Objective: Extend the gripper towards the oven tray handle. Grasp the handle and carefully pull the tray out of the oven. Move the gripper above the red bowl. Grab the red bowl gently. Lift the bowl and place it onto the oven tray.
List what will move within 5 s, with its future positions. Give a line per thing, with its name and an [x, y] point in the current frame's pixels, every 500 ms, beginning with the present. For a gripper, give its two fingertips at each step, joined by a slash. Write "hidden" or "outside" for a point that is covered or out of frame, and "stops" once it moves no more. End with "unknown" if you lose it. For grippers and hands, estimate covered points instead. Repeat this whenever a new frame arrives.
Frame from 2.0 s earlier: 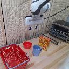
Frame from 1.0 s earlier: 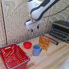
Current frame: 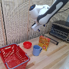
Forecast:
gripper: [44, 26]/[40, 31] [49, 25]/[45, 30] [53, 26]/[49, 31] [54, 28]/[50, 32] [56, 28]/[53, 33] [58, 30]/[55, 34] [61, 31]/[57, 35] [62, 31]/[59, 35] [62, 31]/[59, 34] [61, 32]/[61, 32] [59, 32]/[59, 32]

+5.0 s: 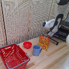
metal oven tray: [61, 31] [60, 31] [58, 32] [57, 33] stops
gripper: [59, 32]/[59, 32] [57, 33]/[57, 33] [53, 35]/[53, 35] [53, 34]/[52, 36] [53, 29]/[50, 33] [51, 28]/[47, 32] [49, 27]/[44, 31] [46, 27]/[40, 30] [41, 27]/[36, 30] [38, 31]/[32, 34] [36, 38]/[31, 39]

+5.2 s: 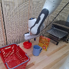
red bowl: [27, 45] [27, 45] [28, 45] [28, 45] [28, 42] [28, 38] [29, 31] [34, 27] [39, 25] [45, 23] [50, 25]
gripper: [35, 40]/[30, 42] [36, 43]/[30, 45] [35, 44]/[31, 46] [34, 45]/[33, 45] [32, 43]/[32, 43] [32, 38]/[32, 38] [33, 31]/[33, 31] [39, 26]/[39, 26] [44, 24]/[44, 24] [50, 23]/[50, 23] [56, 23]/[55, 23]

